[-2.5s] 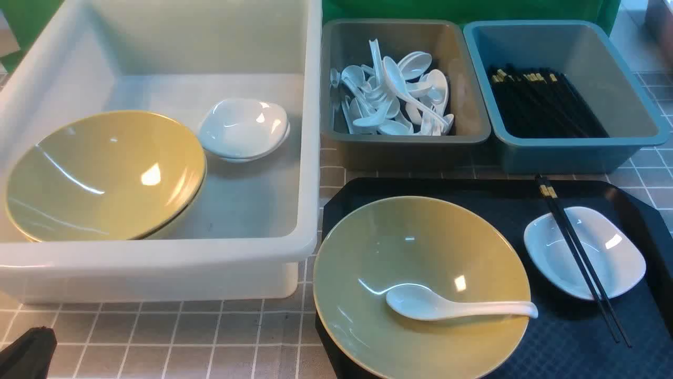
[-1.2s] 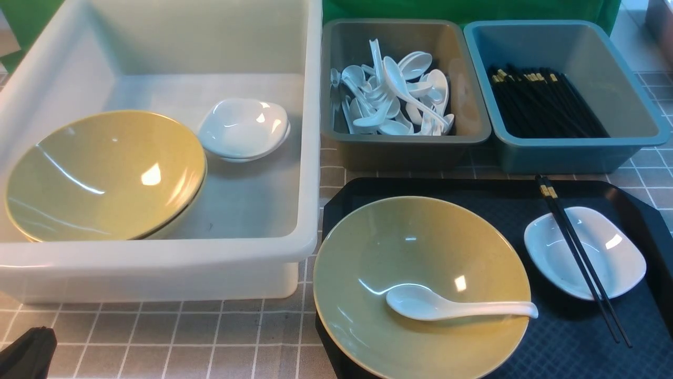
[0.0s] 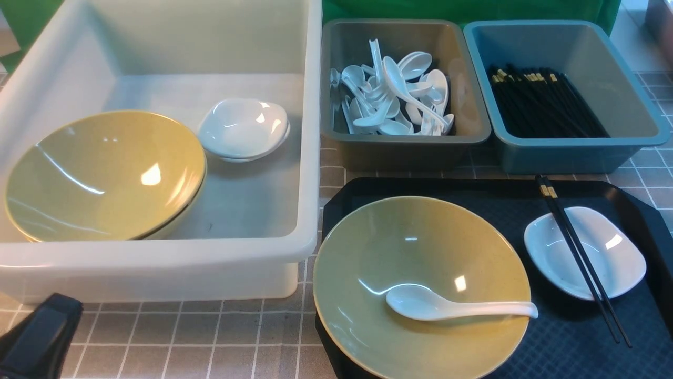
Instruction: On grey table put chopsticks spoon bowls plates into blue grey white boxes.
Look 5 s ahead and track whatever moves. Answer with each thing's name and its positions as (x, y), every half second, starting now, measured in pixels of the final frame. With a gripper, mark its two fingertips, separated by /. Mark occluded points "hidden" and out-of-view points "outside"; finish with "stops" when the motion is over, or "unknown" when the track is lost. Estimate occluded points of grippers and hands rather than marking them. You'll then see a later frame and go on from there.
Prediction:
black chopsticks: (584, 260) (584, 260) (584, 260) (584, 260) (584, 260) (584, 260) (589, 181) (594, 102) (570, 30) (560, 64) (551, 97)
robot's left gripper: (73, 309)/(73, 309) (42, 273)/(42, 273) (102, 251)/(102, 251) (205, 232)/(205, 232) (249, 211)/(249, 211) (248, 212)/(248, 212) (247, 213)/(247, 213) (326, 165)/(326, 165) (413, 63)/(413, 63) (354, 115)/(354, 115) (187, 244)/(187, 244)
robot's right gripper: outside outside outside (636, 223)/(638, 222) (551, 212)/(592, 202) (539, 233)/(568, 228) (562, 234)/(571, 232) (573, 104)/(582, 102) outside (523, 54)/(555, 52) (477, 63)/(510, 41)

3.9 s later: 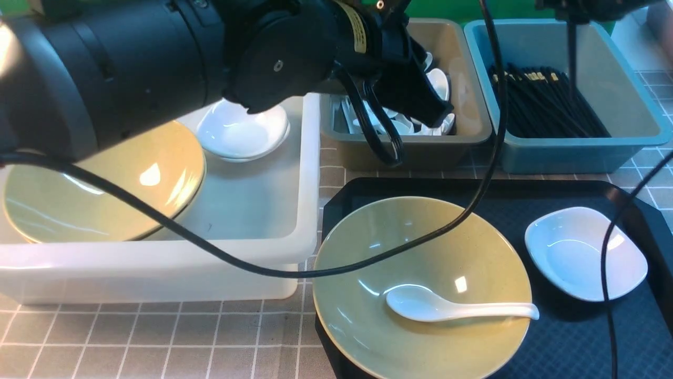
black chopsticks: (572, 23) (562, 57) (553, 91) hidden hidden hidden hidden (549, 104) stops
white soup spoon: (454, 304) (454, 304) (454, 304) (454, 304) (454, 304) (445, 242) (428, 138) (412, 34) (411, 65) (410, 91) (410, 91)
robot's left gripper: (411, 70)/(411, 70) (369, 116)/(369, 116) (216, 208)/(216, 208) (173, 329)/(173, 329) (195, 318)/(195, 318) (204, 302)/(204, 302) (190, 264)/(190, 264) (254, 175)/(254, 175) (297, 154)/(297, 154) (354, 145)/(357, 148) (364, 191)/(389, 219)
robot's right gripper: outside (521, 51)/(547, 50) (502, 51)/(538, 32) (424, 249)/(438, 206) (441, 315)/(446, 273) (432, 312)/(435, 291) (385, 184)/(391, 171) (391, 15)/(403, 10) (402, 20)/(444, 14) outside (621, 147)/(621, 147)

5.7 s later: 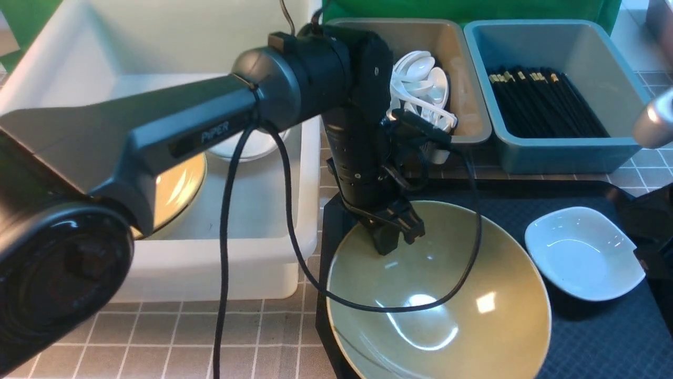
large yellow bowl: (439, 296) (405, 181) (50, 101) (80, 154) (98, 169) stops
small white dish: (585, 254) (585, 254) (585, 254) (585, 254) (585, 254) (585, 254) (585, 254) (587, 255) (582, 243) (458, 140) (217, 19)
robot's left gripper: (379, 244)/(383, 249) (328, 125)/(329, 125) outside (2, 179)/(6, 177) outside/(6, 155) (161, 91)/(185, 96) (458, 201)/(472, 212) (527, 211)/(562, 233) (551, 253)/(558, 258) (443, 48)/(444, 49) outside
robot's right gripper: (614, 177)/(614, 176) (523, 109)/(523, 109) (340, 159)/(340, 158) (362, 182)/(362, 180) (369, 176)/(370, 174) (491, 165)/(493, 163) outside outside outside (623, 204)/(625, 203) (405, 184)/(406, 182)

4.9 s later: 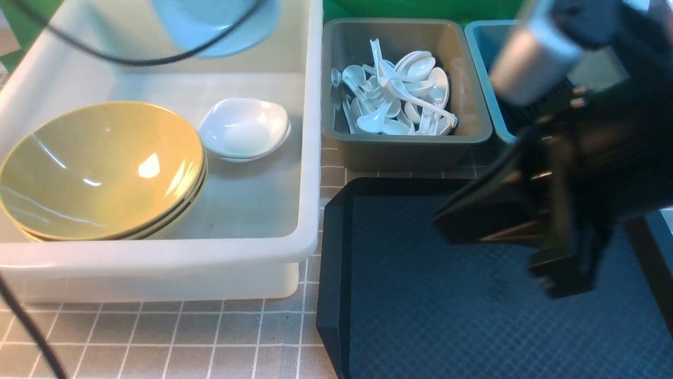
small white dish: (216, 4) (225, 78) (231, 115) (244, 124) stops
robot's left gripper: outside (192, 75)/(193, 75) (197, 94)/(215, 99) (175, 1)/(204, 8) outside (32, 246)/(32, 246) outside outside stops
robot's right gripper: (422, 175)/(424, 173) (389, 184)/(390, 183) (383, 191)/(385, 189) (398, 191)/(399, 189) (455, 100)/(458, 96) (547, 113)/(552, 108) (618, 152)/(624, 146) (617, 157)/(624, 150) (628, 158)/(636, 150) outside outside

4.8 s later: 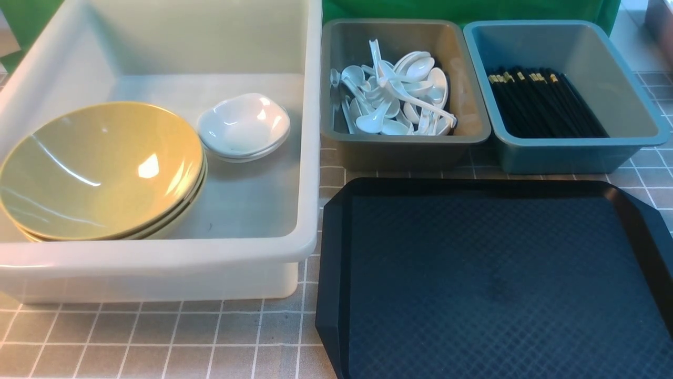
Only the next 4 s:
robot's left gripper: outside outside outside (4, 309)/(4, 309) (32, 317)/(32, 317) (49, 343)/(49, 343) stops

